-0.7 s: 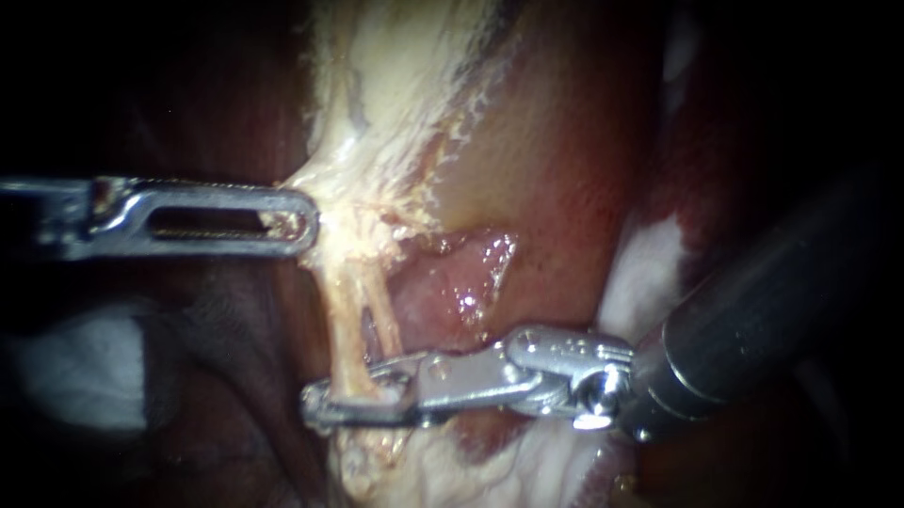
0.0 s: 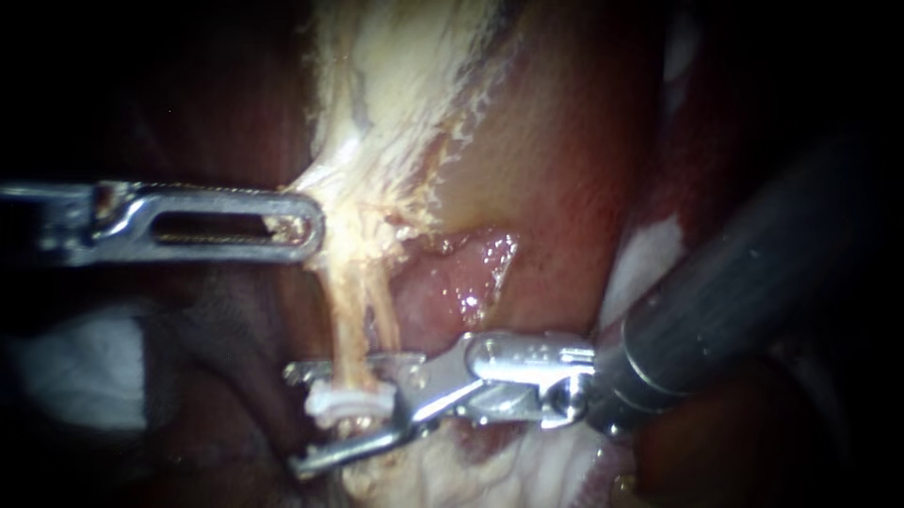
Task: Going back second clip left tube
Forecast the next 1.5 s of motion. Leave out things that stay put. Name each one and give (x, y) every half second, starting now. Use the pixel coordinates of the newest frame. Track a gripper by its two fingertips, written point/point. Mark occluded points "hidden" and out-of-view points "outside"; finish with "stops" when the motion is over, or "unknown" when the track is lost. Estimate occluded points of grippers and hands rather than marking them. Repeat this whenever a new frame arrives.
right gripper: (288, 373)/(295, 468) (320, 352)/(332, 450) (435, 326)/(449, 429) (525, 264)/(538, 380)

